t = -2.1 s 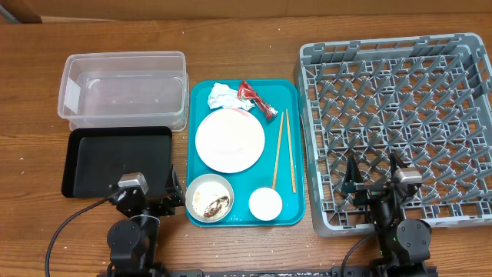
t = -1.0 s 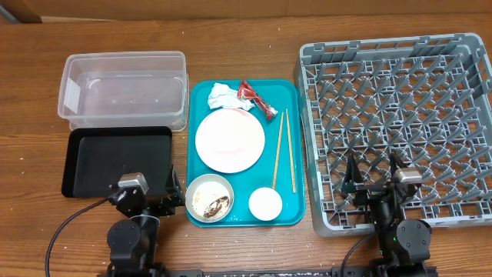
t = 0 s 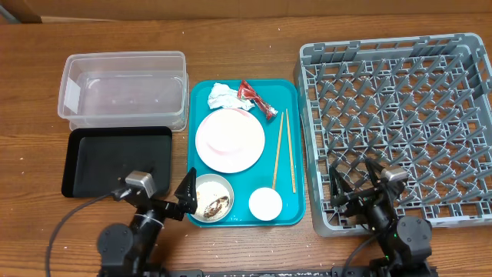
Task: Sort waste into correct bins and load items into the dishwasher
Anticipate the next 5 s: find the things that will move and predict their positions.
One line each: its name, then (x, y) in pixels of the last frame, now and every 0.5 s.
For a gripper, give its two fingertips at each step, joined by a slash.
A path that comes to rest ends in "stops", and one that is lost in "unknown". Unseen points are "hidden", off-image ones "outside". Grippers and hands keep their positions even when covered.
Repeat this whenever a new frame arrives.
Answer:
white cup: (265, 204) (265, 204) (265, 204) (264, 188) (261, 161) (260, 147) (261, 141) (264, 140) (263, 139) (290, 146) (336, 166)
robot's left gripper: (157, 162)/(193, 168) (183, 124)/(215, 129) (236, 169)/(268, 181) (252, 191)/(267, 197) (249, 184)/(249, 184) (244, 134)/(244, 134) (252, 138)/(252, 138) (256, 137)/(256, 137) (257, 136)/(257, 136) (250, 136)/(257, 135) (239, 138)/(250, 136)
robot's right gripper: (332, 169)/(366, 160) (337, 139)/(376, 137) (330, 120)/(366, 128) (332, 125)/(367, 134) (332, 123)/(367, 132) (300, 139)/(317, 128) (267, 153)/(274, 130) (266, 155)/(274, 132) (266, 152)/(273, 134) (296, 138)/(311, 130) (342, 180)/(365, 189)

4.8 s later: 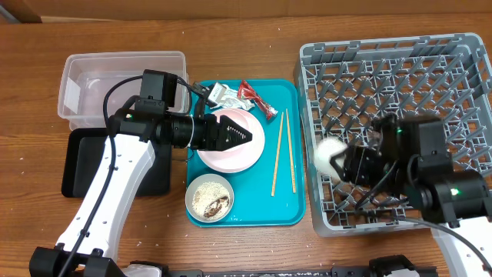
white cup: (331, 157) (343, 180) (341, 186) stops
grey bowl: (209, 198) (209, 198) (209, 198) (209, 198) (209, 198) (209, 198) (206, 194) (185, 182) (148, 158) (148, 145) (144, 144)
rice with brown food scrap: (211, 201) (211, 201) (211, 201) (211, 201) hidden hidden hidden (184, 190) (139, 171) (145, 167) (145, 165)
robot's left gripper: (241, 138)/(251, 137) (239, 139)/(249, 138) (220, 141)/(235, 140) (220, 149)/(239, 152) (232, 191)/(244, 193) (229, 192)/(240, 194) (231, 200)/(231, 200) (208, 176)/(208, 176) (160, 146)/(160, 146) (147, 134)/(147, 134) (142, 133)/(142, 133)
robot's right gripper: (334, 163)/(356, 169) (336, 169)/(368, 180) (323, 120)/(355, 125) (313, 119)/(343, 120) (313, 122)/(343, 123) (311, 123)/(341, 126) stops

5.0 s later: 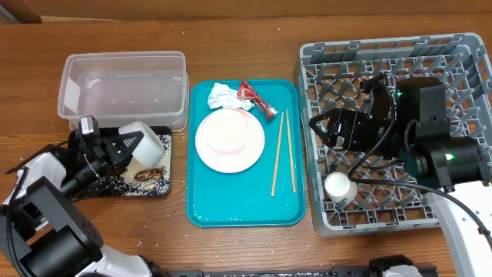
grey bowl: (144, 144) (165, 154) (192, 143) (233, 136) (238, 169) (234, 191) stops
red wrapper: (257, 99) (257, 99) (257, 99) (257, 99) (257, 99) (257, 99) (257, 99) hidden hidden (146, 97) (120, 101)
robot's left gripper: (142, 133)/(142, 133) (167, 144)/(167, 144) (204, 140)/(204, 140) (255, 137)/(255, 137) (261, 172)/(261, 172) (243, 187)/(263, 193) (254, 108)/(280, 115) (259, 106)/(273, 108) (261, 97)/(261, 97) (150, 80)/(162, 73) (195, 70)/(222, 70)

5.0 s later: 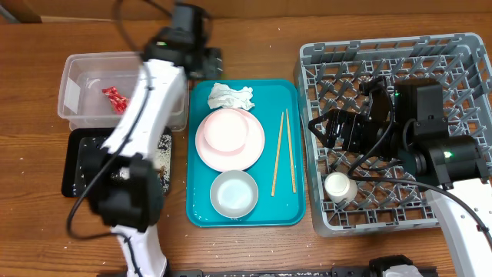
crumpled white napkin: (230, 97) (230, 99) (194, 62) (177, 88) hidden hidden hidden (170, 99) stops
robot's left gripper: (195, 70)/(222, 70) (223, 99)/(223, 99) (179, 63)/(179, 63) (137, 79)/(173, 71) (156, 98)/(201, 97) (153, 128)/(208, 140) (159, 130)/(214, 143) (130, 99)/(187, 107) (136, 139)/(183, 145) (148, 161)/(190, 168) (154, 161)/(193, 168)

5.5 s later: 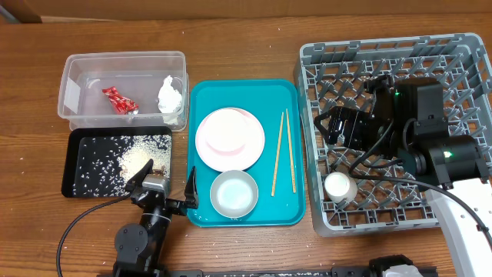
small pink bowl: (226, 131) (226, 131) (226, 131) (229, 128) (270, 112) (418, 85) (425, 99) (406, 98) (411, 95) (389, 95) (371, 98)
robot's right gripper: (316, 121)/(349, 127) (244, 159)/(279, 151) (221, 132)/(250, 127) (240, 140)/(247, 140) (287, 105)/(287, 105) (436, 115)/(436, 115) (433, 118)/(434, 119) (418, 110)/(419, 110) (425, 103)/(426, 103) (397, 102)/(398, 102) (379, 103)/(385, 103)

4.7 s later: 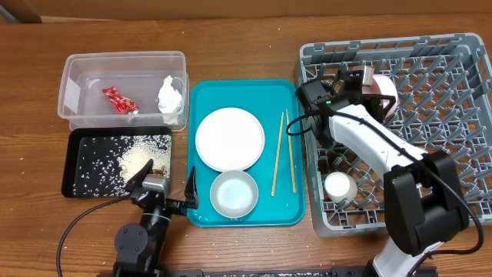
grey bowl: (234, 194) (234, 194) (234, 194) (234, 194) (238, 191) (245, 186) hidden (440, 94) (421, 96) (403, 99) (391, 105)
small pink bowl: (380, 95) (363, 101) (348, 109) (343, 112) stops
robot's right gripper: (394, 102)/(395, 102) (361, 106)/(378, 104) (320, 109)/(347, 110) (253, 180)/(275, 173) (266, 200)/(278, 191) (267, 171)/(268, 171) (389, 100)/(390, 100) (448, 118)/(449, 118) (422, 112)/(423, 113) (416, 116)/(419, 117) (397, 126)/(411, 129)

